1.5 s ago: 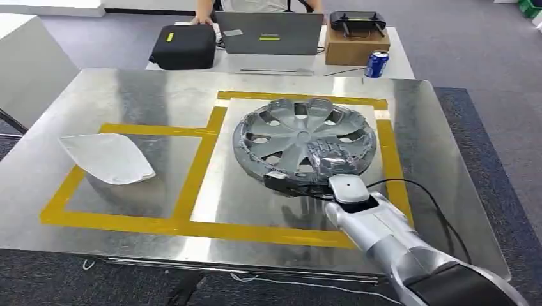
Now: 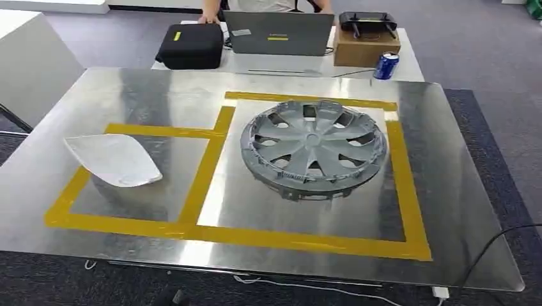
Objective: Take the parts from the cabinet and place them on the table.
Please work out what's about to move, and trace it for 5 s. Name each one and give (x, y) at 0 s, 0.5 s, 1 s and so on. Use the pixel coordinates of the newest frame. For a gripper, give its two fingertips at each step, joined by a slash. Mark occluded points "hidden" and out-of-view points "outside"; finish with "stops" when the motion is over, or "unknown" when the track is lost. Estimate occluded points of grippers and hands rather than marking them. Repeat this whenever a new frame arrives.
left black gripper: (181, 291)/(163, 297) (186, 292)/(172, 298) (190, 293)/(182, 300) (190, 292)/(183, 298) (188, 290)/(177, 293) (185, 287)/(172, 288) (183, 286)/(170, 287) outside outside outside outside

